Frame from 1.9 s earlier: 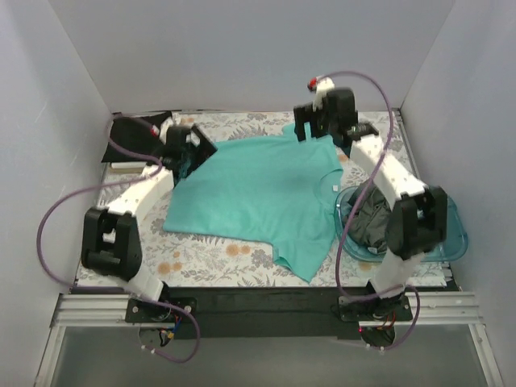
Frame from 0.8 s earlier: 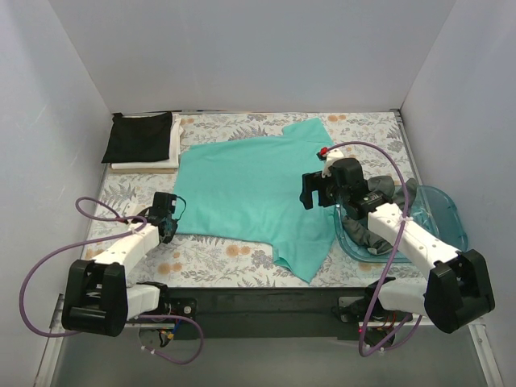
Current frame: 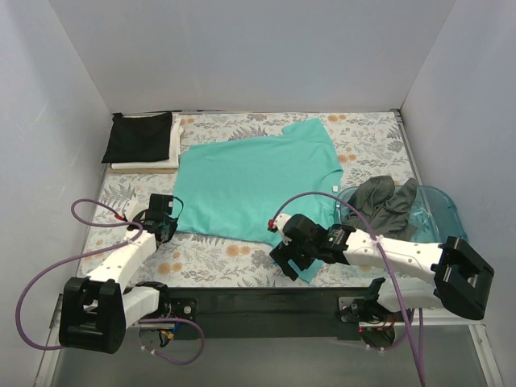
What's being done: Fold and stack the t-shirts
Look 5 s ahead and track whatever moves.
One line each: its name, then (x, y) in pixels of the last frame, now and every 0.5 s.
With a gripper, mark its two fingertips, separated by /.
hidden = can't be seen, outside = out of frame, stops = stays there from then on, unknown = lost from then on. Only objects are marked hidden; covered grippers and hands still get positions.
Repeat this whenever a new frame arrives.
teal t-shirt: (261, 193) (261, 194) (261, 196) (260, 198) (260, 191) (259, 186) (257, 182) (256, 181) (256, 181) (256, 181) (253, 193)
robot's left gripper: (169, 229)/(170, 228) (170, 232)/(171, 231) (167, 237)/(168, 236) (169, 236)/(169, 235) (172, 221)/(173, 220) (171, 205)/(172, 203) (175, 192)/(176, 191) (174, 193)/(175, 191) (169, 195)/(180, 173) (186, 202)/(199, 183) (179, 224)/(191, 203)
robot's right gripper: (284, 272)/(301, 252) (292, 279)/(305, 265) (303, 277)/(303, 277) (306, 264)/(306, 264) (311, 230)/(311, 230) (315, 206)/(315, 206) (313, 189)/(313, 189) (308, 179)/(308, 179) (295, 180)/(318, 169) (285, 205)/(307, 196) (280, 228)/(302, 217)

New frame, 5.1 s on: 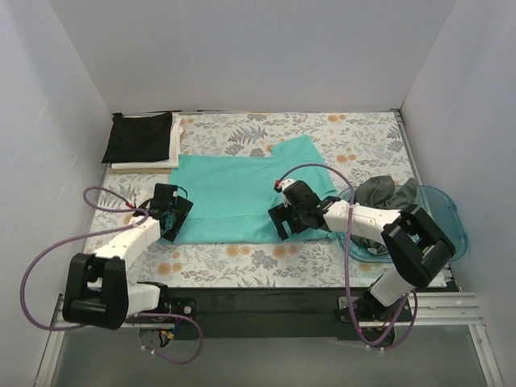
teal t-shirt: (252, 197) (250, 216) (248, 216) (248, 216) (247, 217) (245, 221) stops
robot's left gripper: (177, 231)/(188, 209) (165, 256)/(175, 231) (168, 233)/(178, 209) (176, 221)/(187, 199) (173, 242)/(184, 218) (169, 251)/(178, 227) (164, 203)/(177, 179) (157, 199)/(168, 179) (160, 185)/(171, 170) (163, 191)/(172, 179) (163, 191)/(172, 180)
robot's right gripper: (279, 234)/(301, 222) (278, 261)/(299, 247) (281, 250)/(304, 236) (280, 241)/(303, 228) (281, 244)/(303, 231) (282, 238)/(305, 225) (288, 223)/(313, 212) (294, 221)/(319, 211) stops

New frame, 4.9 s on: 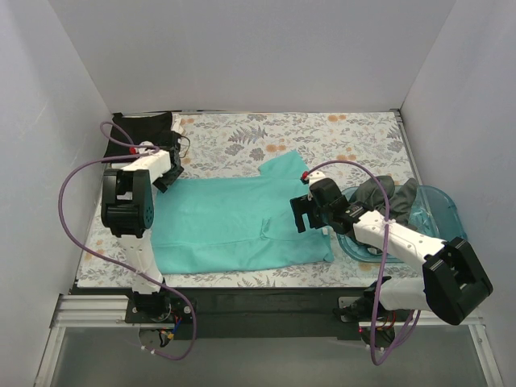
robot's left gripper: (162, 190)/(172, 179) (165, 191)/(173, 183) (166, 193)/(171, 189) (167, 186)/(169, 185) (167, 192)/(168, 191) (167, 185)/(168, 184) (167, 189)/(168, 189) (167, 195)/(168, 194) (166, 193)/(167, 192) (164, 198)/(165, 197) (161, 206)/(162, 205)
robot's right gripper: (297, 222)/(321, 213) (297, 223)/(321, 214) (298, 224)/(322, 216) (298, 224)/(322, 215) (301, 216)/(326, 208) (289, 158)/(315, 153) (283, 147)/(304, 142) (287, 153)/(299, 151) (295, 157)/(295, 157) (298, 163)/(298, 163) (309, 174)/(309, 174)

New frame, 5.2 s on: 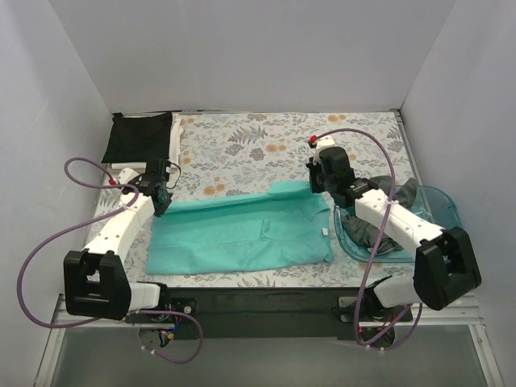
teal t-shirt: (243, 231) (242, 236) (240, 239) (240, 239) (240, 239) (240, 239) (240, 239) (240, 237) (240, 230) (244, 213) (253, 207)
robot's left gripper: (160, 208)/(161, 207) (160, 222)/(161, 220) (160, 241)/(160, 240) (153, 255)/(162, 234) (163, 228)/(172, 202) (171, 239)/(183, 216) (167, 244)/(179, 221) (166, 247)/(179, 223) (172, 247)/(186, 225) (203, 251)/(223, 234) (251, 259)/(277, 252)
robot's right gripper: (312, 178)/(312, 178) (314, 190)/(314, 190) (315, 221)/(315, 221) (307, 236)/(319, 232) (287, 225)/(307, 215) (278, 240)/(295, 231) (287, 277)/(298, 261) (285, 251)/(306, 242) (275, 215)/(296, 211) (263, 177)/(281, 172) (246, 157)/(262, 151)

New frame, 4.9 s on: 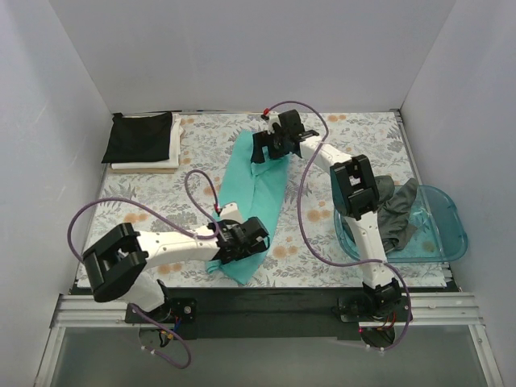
teal t-shirt: (252, 206) (257, 208) (257, 209) (257, 209) (257, 209) (263, 212) stops
robot's left gripper: (234, 256)/(259, 246) (268, 260)/(297, 256) (228, 257)/(258, 253) (253, 261)/(282, 258) (269, 262)/(298, 263) (284, 259)/(313, 267) (289, 264)/(316, 276) (294, 273)/(318, 289) (302, 280)/(322, 298) (277, 266)/(304, 277) (242, 278)/(262, 279)
robot's right gripper: (251, 162)/(268, 156) (243, 157)/(259, 151) (255, 135)/(274, 122) (263, 159)/(281, 148) (278, 150)/(300, 139) (283, 149)/(306, 139) (287, 157)/(309, 147) (282, 170)/(302, 160) (281, 177)/(299, 166) (297, 180)/(321, 173) (303, 193)/(327, 189)

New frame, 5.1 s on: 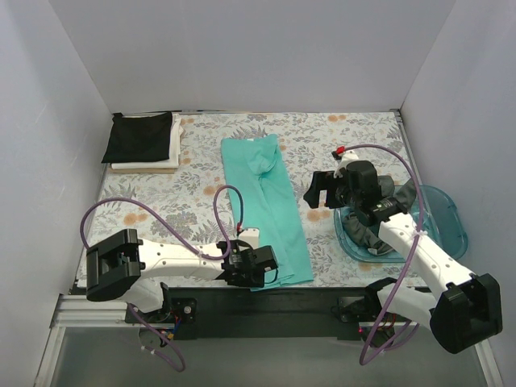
teal t-shirt: (264, 212) (264, 214) (261, 218) (261, 219) (261, 219) (260, 205) (258, 192) (258, 187) stops
robot's left gripper: (242, 281)/(257, 282) (246, 287)/(247, 287) (240, 291)/(242, 291) (240, 292)/(242, 292) (241, 289)/(243, 289) (249, 250)/(251, 249) (246, 213)/(247, 212) (239, 194)/(240, 193) (236, 192)/(237, 191) (233, 192)/(235, 190) (222, 195)/(243, 182)
robot's right gripper: (305, 196)/(329, 192) (307, 206)/(330, 203) (293, 274)/(310, 261) (297, 299)/(308, 286) (303, 284)/(303, 284) (290, 240)/(290, 240) (281, 201)/(281, 201) (283, 184)/(283, 184) (281, 180)/(281, 180) (283, 179)/(283, 179) (274, 178)/(295, 168)

